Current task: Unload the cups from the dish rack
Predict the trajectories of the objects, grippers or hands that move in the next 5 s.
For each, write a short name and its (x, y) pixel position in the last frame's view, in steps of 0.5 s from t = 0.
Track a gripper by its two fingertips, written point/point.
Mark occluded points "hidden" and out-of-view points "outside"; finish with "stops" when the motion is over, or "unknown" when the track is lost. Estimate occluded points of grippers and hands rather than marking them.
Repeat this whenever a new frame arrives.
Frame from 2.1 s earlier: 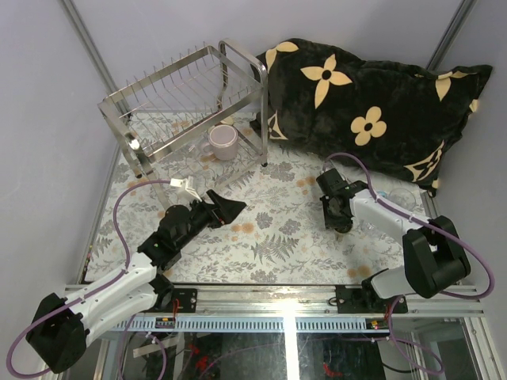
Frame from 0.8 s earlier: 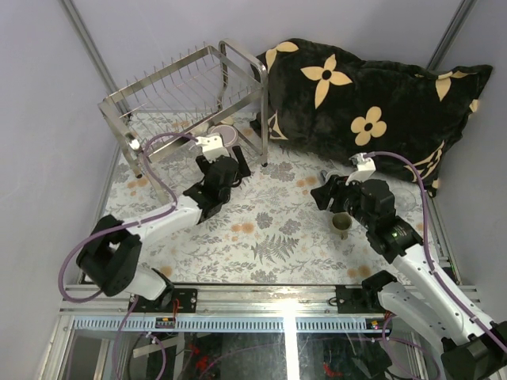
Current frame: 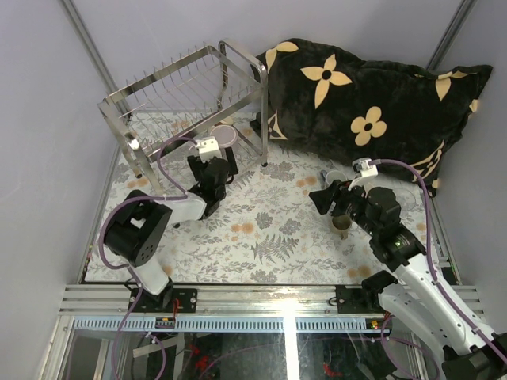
robot's left gripper: (201, 162)/(225, 156) (193, 160)/(215, 152) (197, 157)/(219, 150) (209, 156)/(231, 152) (217, 151)/(240, 149) (212, 149)/(235, 143) (201, 153)/(223, 144) (200, 155)/(222, 146) (203, 152)/(225, 145) (212, 149)/(236, 144) (227, 152)/(251, 148)

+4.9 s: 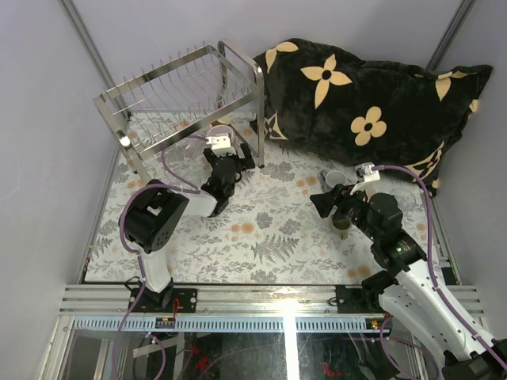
robot's left gripper: (222, 151)/(246, 147) (222, 155)/(246, 150) (206, 163)/(229, 155) (203, 159)/(224, 150) (205, 162)/(223, 155) (209, 160)/(218, 157) (213, 164)/(218, 163) (213, 163)/(225, 160) (213, 164)/(225, 161) (216, 162)/(224, 160) (221, 161)/(224, 160)

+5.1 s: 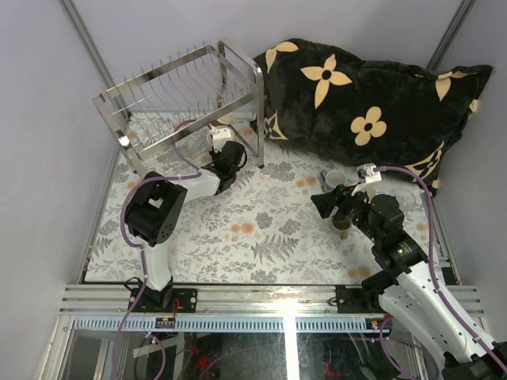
pink mug: (220, 144) (215, 147) (212, 142) (214, 145) (224, 152) (237, 162) (252, 176) (263, 179) (268, 180) (268, 179) (266, 175)
robot's left gripper: (221, 161)/(224, 160) (216, 164)/(219, 163) (213, 161)/(216, 160) (216, 163)/(219, 162) (225, 172)/(229, 172) (235, 181)/(238, 181) (252, 198)/(255, 198) (266, 202)/(268, 202) (270, 201)/(273, 202) (271, 202)/(273, 202) (268, 197)/(270, 197)
robot's right gripper: (312, 196)/(326, 193) (312, 196)/(326, 193) (312, 196)/(326, 193) (312, 196)/(326, 193) (312, 196)/(326, 193) (312, 196)/(326, 194) (300, 201)/(311, 196) (292, 200)/(296, 196) (292, 194)/(291, 191) stops

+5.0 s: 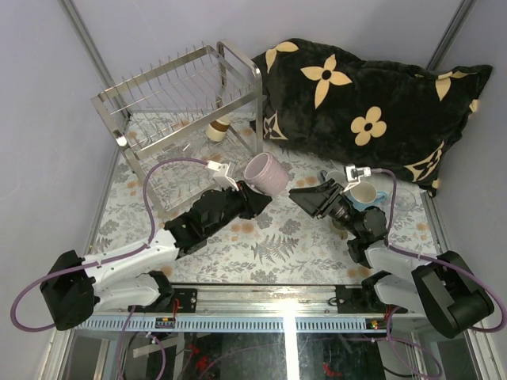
pink mug: (266, 175) (273, 178) (280, 179) (286, 174) (288, 178) (288, 181) (287, 184) (286, 187) (293, 186) (301, 186) (302, 184)
robot's left gripper: (268, 196)/(271, 196) (274, 199)/(276, 199) (281, 202)/(283, 202) (288, 197)/(290, 197) (281, 200)/(289, 199) (261, 197)/(277, 198) (236, 200)/(255, 200) (229, 202)/(248, 203) (228, 203)/(247, 205) stops
robot's right gripper: (290, 193)/(291, 189) (286, 191)/(286, 189) (285, 185)/(285, 183) (289, 181)/(289, 181) (289, 182)/(289, 182) (287, 185)/(287, 185) (283, 180)/(284, 180) (279, 190)/(280, 190) (287, 186)/(288, 186) (291, 184)/(292, 183) (290, 180)/(294, 179)

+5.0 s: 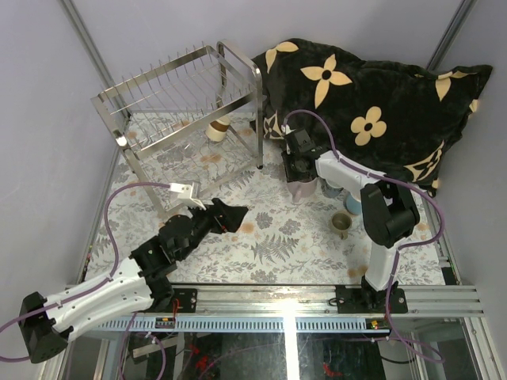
robot's left gripper: (228, 206)/(247, 208) (224, 203)/(245, 202) (223, 184)/(249, 180) (212, 178)/(236, 175) (189, 167)/(210, 166) (187, 157)/(207, 159) (182, 153)/(201, 157) (182, 146)/(200, 151) (184, 139)/(202, 146) stops
robot's right gripper: (289, 180)/(295, 179) (292, 175)/(302, 174) (298, 188)/(309, 186) (297, 195)/(309, 191) (296, 200)/(307, 196) stops

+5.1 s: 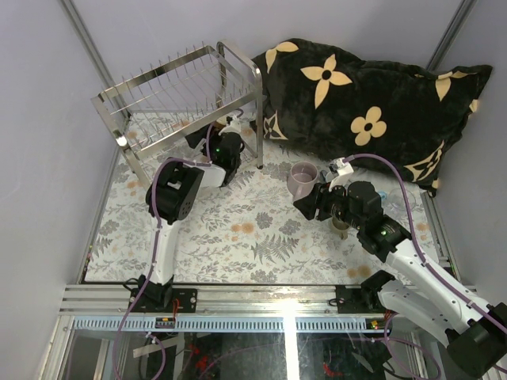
clear glass cup: (187, 146) (187, 146) (187, 146) (187, 146) (187, 146) (189, 148) (186, 146) (193, 157) (218, 171) (235, 176) (239, 171)
robot's left gripper: (182, 136)/(199, 143) (179, 133)/(196, 140) (180, 133)/(196, 139) (183, 135)/(195, 139) (184, 137)/(196, 140) (189, 139)/(201, 141) (187, 137)/(199, 138) (194, 149)/(207, 150) (217, 161)/(232, 160) (228, 176)/(245, 176) (230, 180)/(250, 178)

